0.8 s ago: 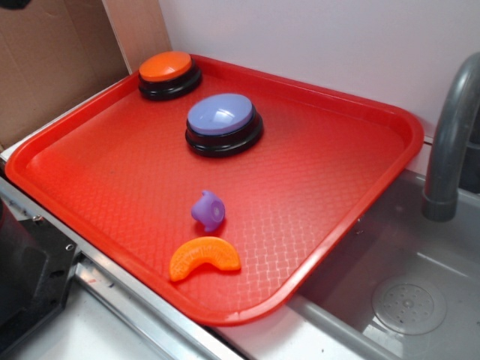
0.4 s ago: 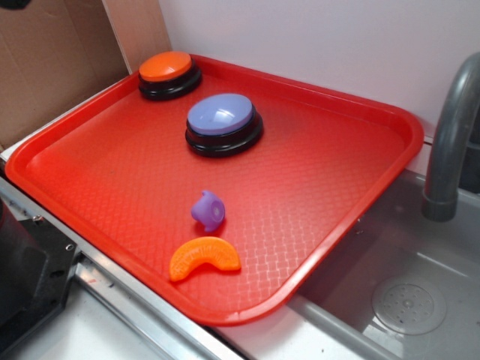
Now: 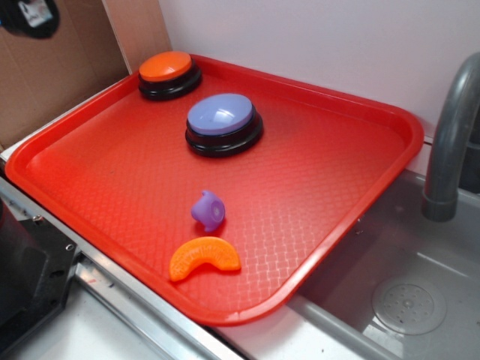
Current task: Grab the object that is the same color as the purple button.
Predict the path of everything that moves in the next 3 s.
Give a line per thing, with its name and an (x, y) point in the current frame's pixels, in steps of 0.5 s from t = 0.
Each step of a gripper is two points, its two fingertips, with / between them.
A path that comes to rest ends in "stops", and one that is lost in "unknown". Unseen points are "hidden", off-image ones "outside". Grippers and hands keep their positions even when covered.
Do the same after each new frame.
small purple toy cup: (209, 211) (209, 211) (209, 211) (209, 211) (208, 211) (164, 160) (120, 109)
robot's right gripper: (13, 25)/(53, 31) (80, 77)/(133, 70) (156, 147)/(220, 137) (179, 197)/(244, 191) (194, 215)/(238, 211) (188, 203)/(217, 203) (124, 108)/(149, 113)

